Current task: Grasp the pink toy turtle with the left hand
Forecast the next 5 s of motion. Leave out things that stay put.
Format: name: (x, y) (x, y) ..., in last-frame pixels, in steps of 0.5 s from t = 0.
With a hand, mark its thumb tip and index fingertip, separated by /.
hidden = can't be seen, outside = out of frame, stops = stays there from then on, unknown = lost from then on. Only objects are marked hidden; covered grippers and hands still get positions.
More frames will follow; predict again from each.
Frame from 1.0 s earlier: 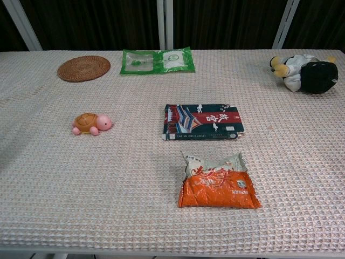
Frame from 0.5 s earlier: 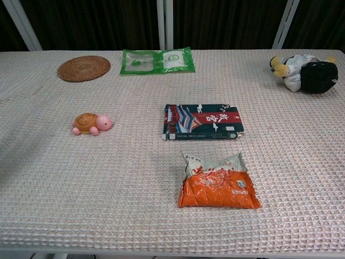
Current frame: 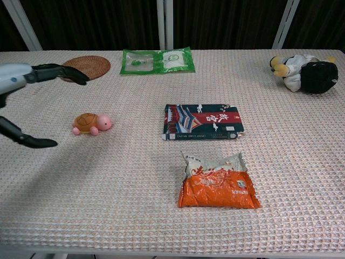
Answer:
pink toy turtle with brown shell: (92, 124) (92, 124) (91, 125) (91, 125) (92, 126) (90, 124) (84, 122) (88, 125) (84, 126) (83, 127) (87, 125)
left robot hand: (56, 144)/(88, 79) (97, 140)/(121, 98) (92, 130)/(106, 105) (92, 132)/(102, 111) (91, 134)/(106, 105) (89, 131)/(97, 109) (88, 127)/(87, 113) (89, 132)/(96, 111) (88, 135)/(88, 118) (85, 135)/(86, 111) (65, 133)/(87, 80)

